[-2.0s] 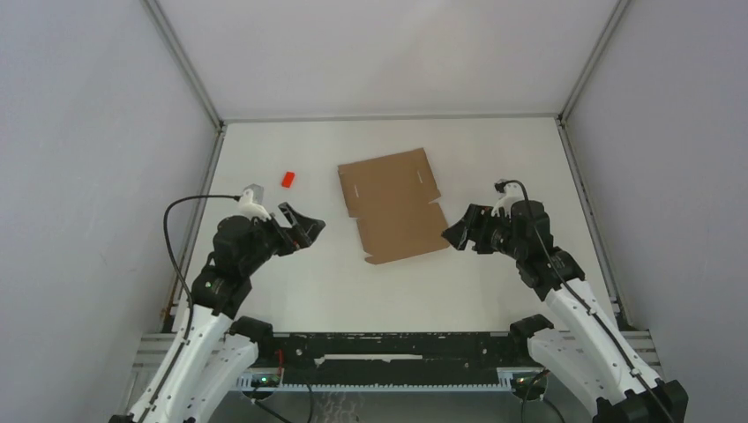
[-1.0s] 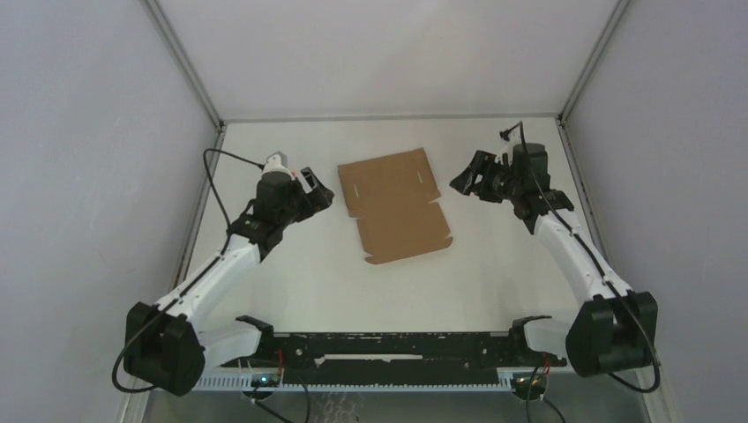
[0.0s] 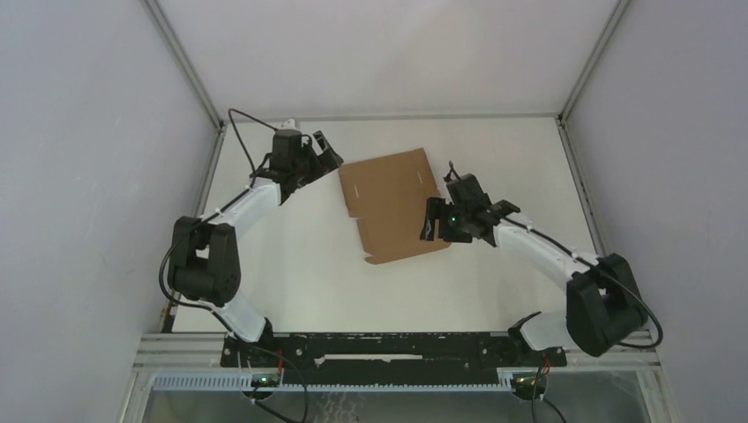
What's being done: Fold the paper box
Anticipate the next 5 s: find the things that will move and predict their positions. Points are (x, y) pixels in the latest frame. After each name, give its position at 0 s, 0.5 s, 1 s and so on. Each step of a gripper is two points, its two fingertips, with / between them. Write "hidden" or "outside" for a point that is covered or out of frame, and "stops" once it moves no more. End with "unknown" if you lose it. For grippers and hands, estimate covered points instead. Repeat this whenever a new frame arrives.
flat brown cardboard box blank: (395, 204) (395, 204) (395, 204) (394, 203) (393, 199) (393, 197) (393, 196) (391, 195) (388, 193) (379, 216) (366, 245)
robot's left gripper: (317, 174)/(340, 160) (311, 191)/(334, 178) (307, 199)/(330, 186) (306, 203)/(329, 191) (304, 204)/(328, 192) (302, 208)/(327, 197) (302, 212)/(327, 200) (300, 215)/(325, 203) (300, 216)/(325, 204) (299, 217)/(325, 205) (299, 222)/(324, 210)
robot's right gripper: (423, 237)/(447, 238) (424, 247)/(444, 258) (413, 242)/(429, 257) (412, 242)/(425, 256) (425, 238)/(430, 244) (451, 222)/(453, 224) (438, 222)/(450, 233) (425, 228)/(438, 240) (424, 224)/(429, 229) (423, 249)/(423, 249) (413, 276)/(428, 288)

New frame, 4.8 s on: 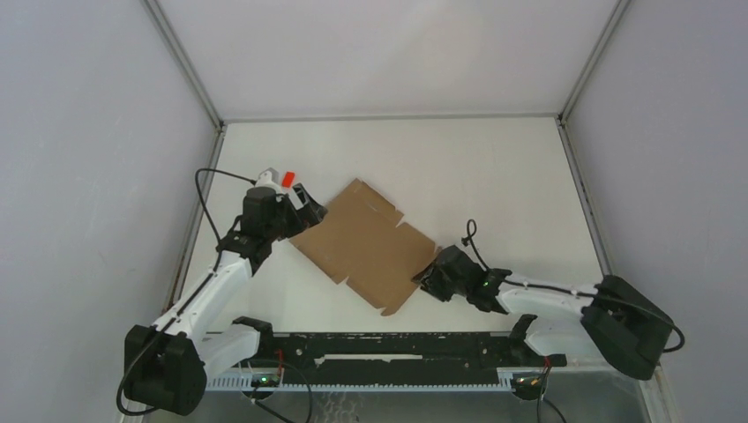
robot's left gripper: (299, 222)/(324, 210) (298, 226)/(322, 213) (309, 251)/(329, 236) (323, 267)/(342, 249) (327, 266)/(345, 248) (323, 265)/(344, 247) (314, 254)/(335, 235) (314, 250)/(335, 231) (315, 245)/(331, 230) (328, 250)/(333, 246) (329, 249)/(333, 245)
robot's right gripper: (414, 279)/(422, 286) (430, 218)/(447, 223) (407, 209)/(421, 204) (400, 210)/(410, 205) (400, 213)/(410, 209) (400, 204)/(410, 200) (399, 215)/(406, 212) (405, 218)/(408, 217) (416, 222)/(419, 222) stops

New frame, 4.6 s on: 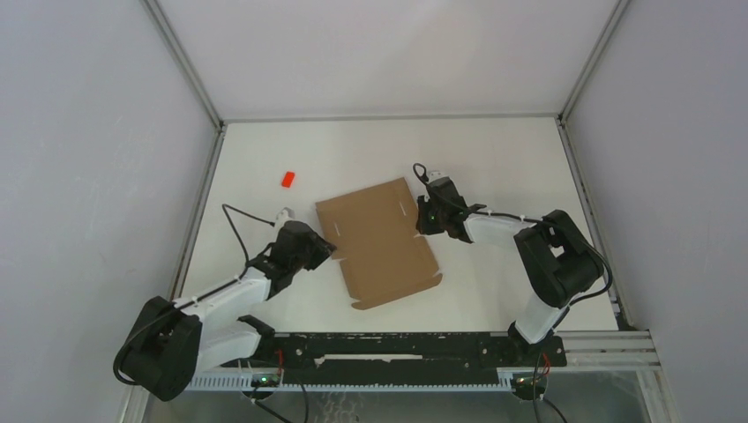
robot's left gripper: (329, 251)/(334, 247) (329, 249)/(332, 246) (333, 252)/(333, 252) (318, 262)/(333, 248) (327, 256)/(332, 251) (332, 255)/(336, 251) (338, 245)/(343, 241) (342, 245)/(348, 241) (346, 244)/(354, 238) (351, 243)/(359, 238) (353, 246)/(362, 241)

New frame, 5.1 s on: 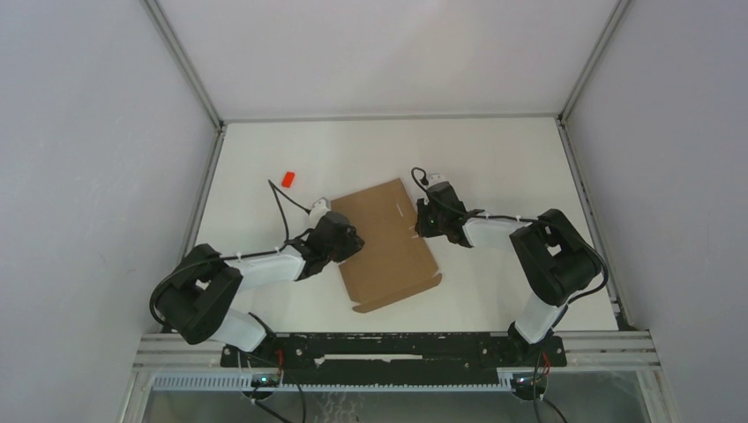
flat brown cardboard box blank: (376, 244) (379, 244) (382, 243) (386, 243) (387, 241) (388, 239) (389, 237) (390, 235) stops
robot's left gripper: (353, 247)/(362, 241) (357, 246)/(366, 241) (360, 246)/(369, 240) (364, 245)/(372, 240) (367, 244)/(376, 239) (370, 243)/(378, 238) (372, 242)/(380, 238) (373, 242)/(381, 238) stops

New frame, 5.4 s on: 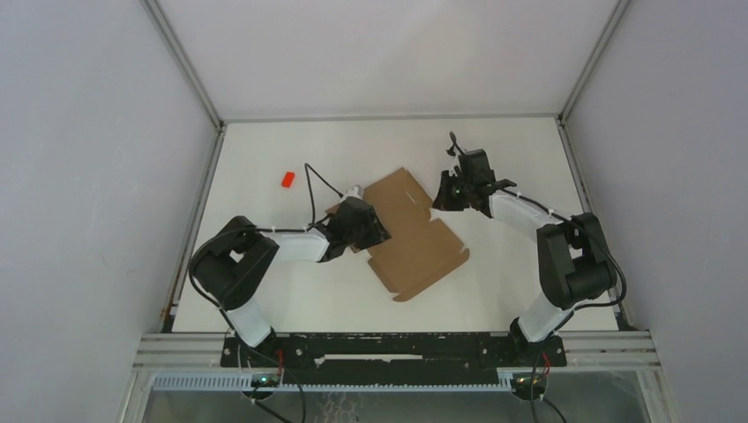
robot's right gripper: (435, 205)/(436, 205) (443, 212)/(443, 212) (436, 214)/(436, 214) (431, 218)/(431, 218) (426, 216)/(426, 216) (419, 215)/(419, 215) (419, 215)/(419, 215) (422, 220)/(422, 220) (427, 232)/(427, 232) (421, 239)/(421, 239) (419, 239)/(420, 239)

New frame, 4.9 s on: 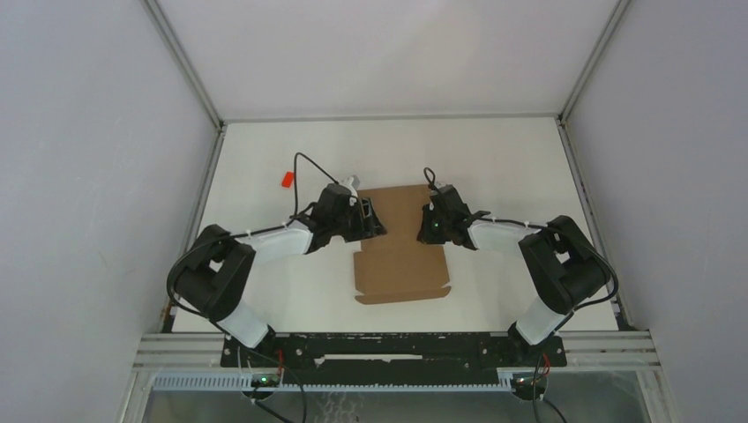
robot's left gripper: (370, 234)/(385, 231) (363, 236)/(377, 232) (362, 227)/(366, 226) (358, 239)/(359, 239) (360, 240)/(362, 239) (359, 242)/(361, 242) (358, 241)/(361, 241) (349, 243)/(357, 242) (347, 244)/(355, 243) (337, 239)/(347, 238) (325, 183)/(334, 181)
robot's right gripper: (419, 239)/(420, 239) (419, 239)/(420, 239) (419, 239)/(419, 239) (416, 239)/(416, 239) (414, 239)/(415, 239) (413, 239)/(414, 239) (414, 239)/(415, 239) (414, 239)/(416, 239) (415, 239)/(417, 239) (419, 240)/(428, 240) (455, 199)/(458, 199)

